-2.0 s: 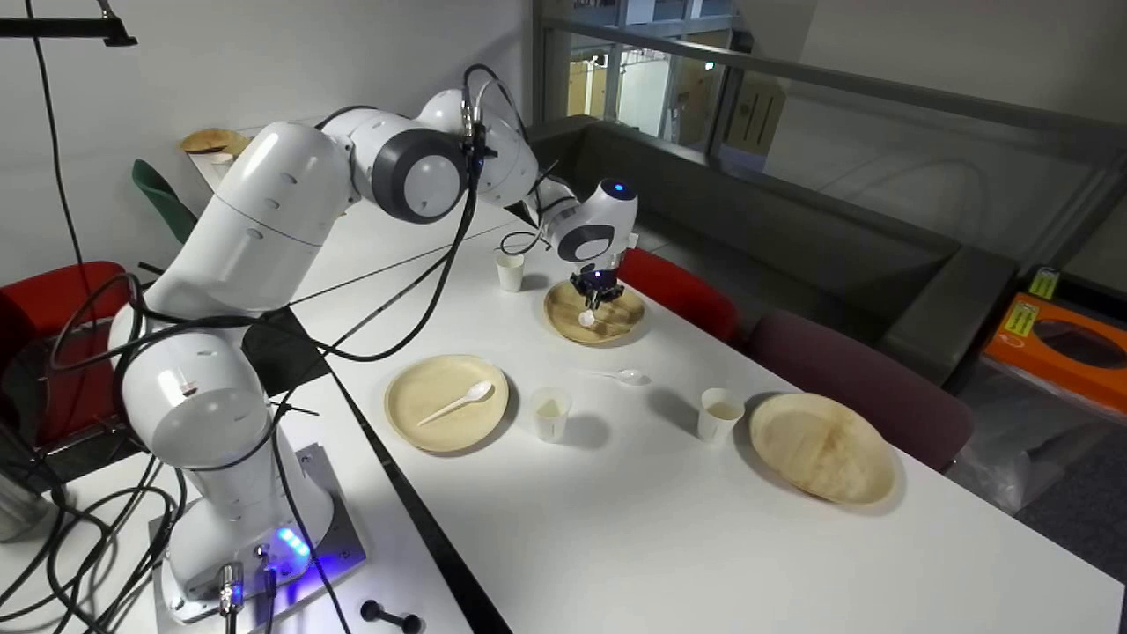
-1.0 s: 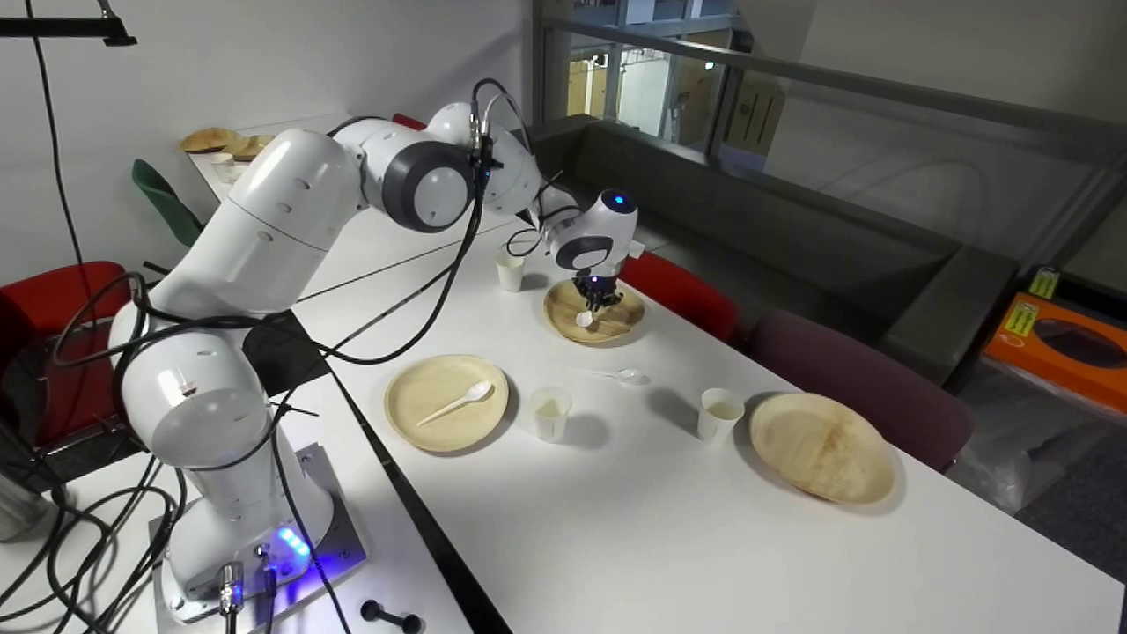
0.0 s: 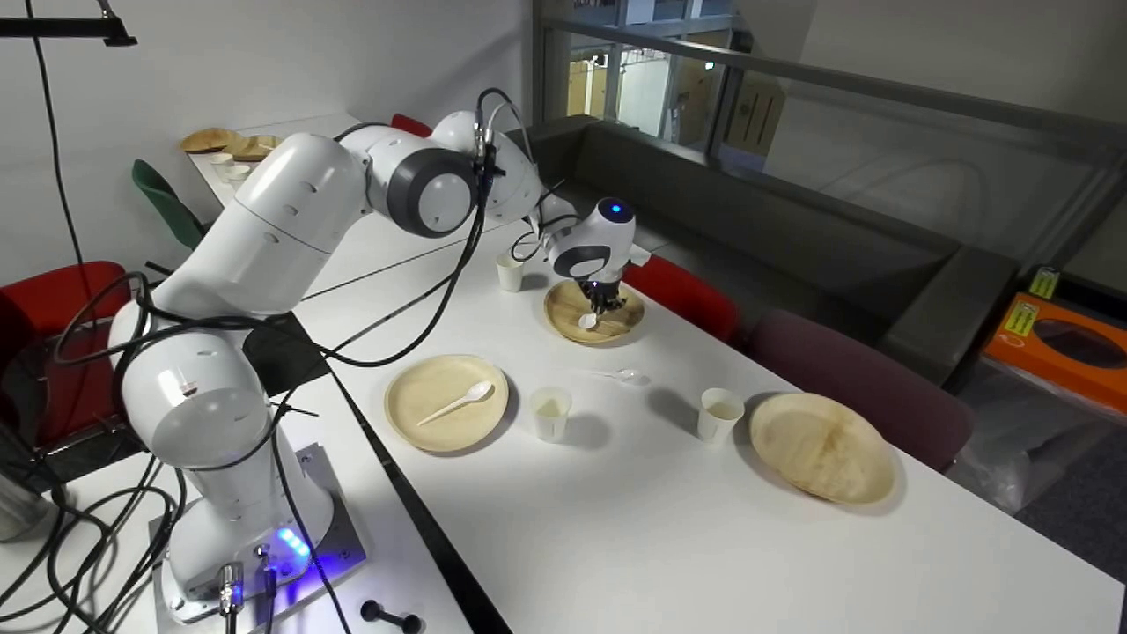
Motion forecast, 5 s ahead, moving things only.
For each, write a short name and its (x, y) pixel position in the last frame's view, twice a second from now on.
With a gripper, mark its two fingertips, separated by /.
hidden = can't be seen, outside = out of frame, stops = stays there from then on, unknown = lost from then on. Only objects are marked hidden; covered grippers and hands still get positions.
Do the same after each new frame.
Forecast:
gripper: (597, 312)/(599, 313) (593, 313)/(596, 315) (590, 311)/(592, 313) (590, 311)/(592, 313) (591, 312)/(594, 314) (585, 311)/(599, 320) (584, 291)/(613, 305) (567, 272)/(601, 278) (545, 298)/(584, 301) (535, 304)/(575, 312) (534, 304)/(575, 312)

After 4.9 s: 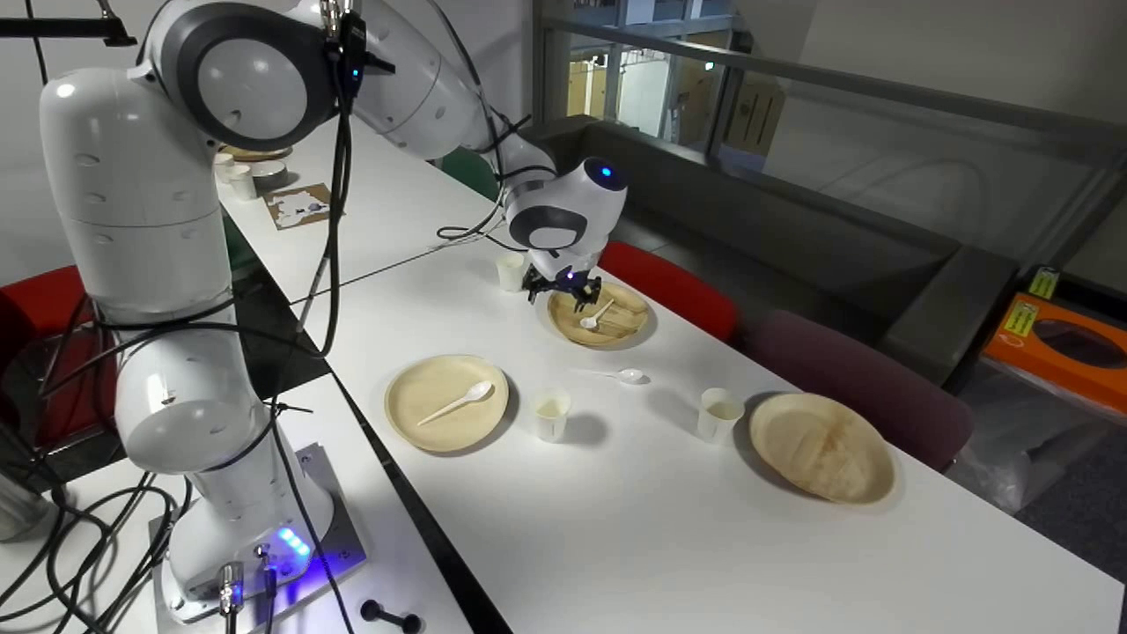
gripper: (534, 304)/(575, 312) (549, 303)/(590, 312) (591, 320)/(630, 330) (588, 333)/(629, 333) (587, 349)/(625, 342) (590, 361)/(619, 346) (598, 361)/(613, 340) (604, 365)/(613, 342) (605, 364)/(614, 341) (604, 373)/(613, 350) (609, 379)/(618, 355)

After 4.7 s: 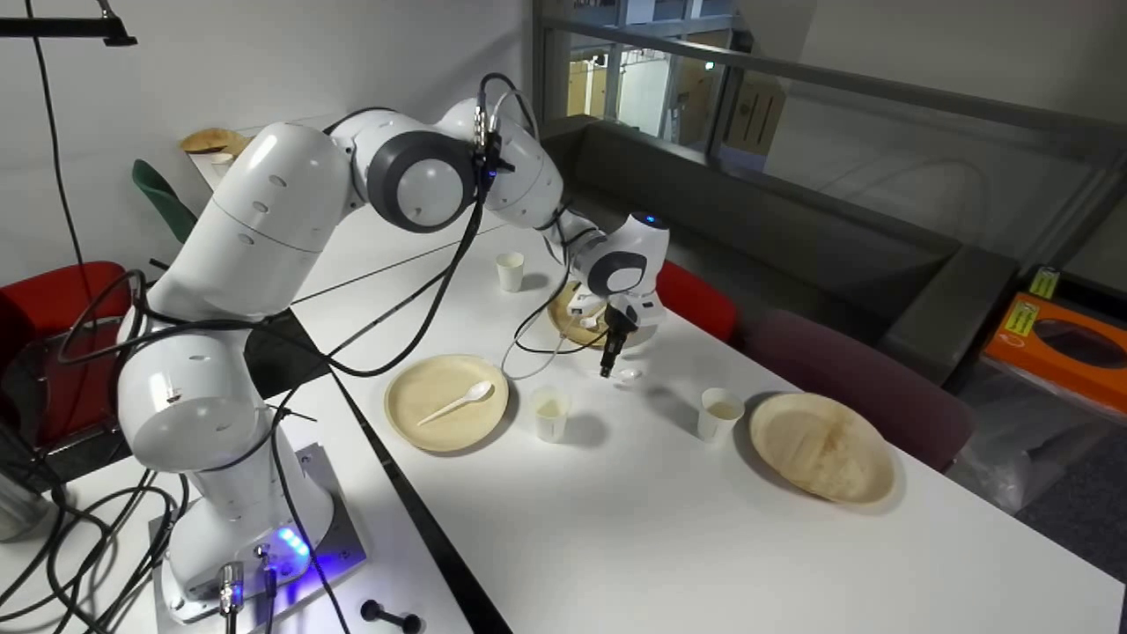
white plastic spoon: (616, 373) (616, 373) (616, 373) (619, 368) (622, 366) (657, 356) (714, 339) (752, 373) (781, 419) (797, 432) (793, 443)
gripper: (606, 377)/(615, 353) (610, 381)/(619, 357) (612, 381)/(620, 360) (619, 373)/(622, 366) (621, 370)/(622, 367) (652, 361)/(654, 358) (713, 338)/(716, 336) (750, 376)/(755, 376) (774, 422)/(779, 423) (794, 437)/(799, 440) (788, 446)/(792, 449)

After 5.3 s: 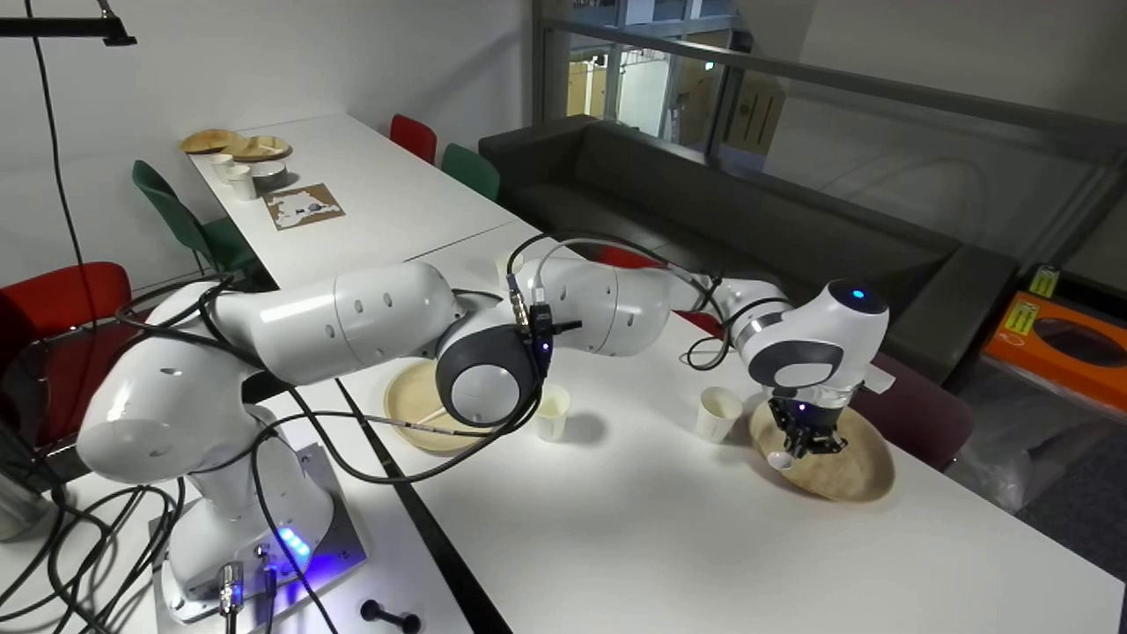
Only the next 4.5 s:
white plastic spoon: (791, 449) (810, 451) (833, 448) (803, 431) (798, 431) (806, 446) stops
gripper: (791, 453)/(796, 457) (812, 456)/(817, 459) (844, 453)/(850, 455) (804, 433)/(809, 434) (798, 432)/(803, 433) (806, 446)/(811, 448) (793, 447)/(822, 456) (779, 386)/(830, 396) (767, 310)/(820, 313) (728, 312)/(779, 316)

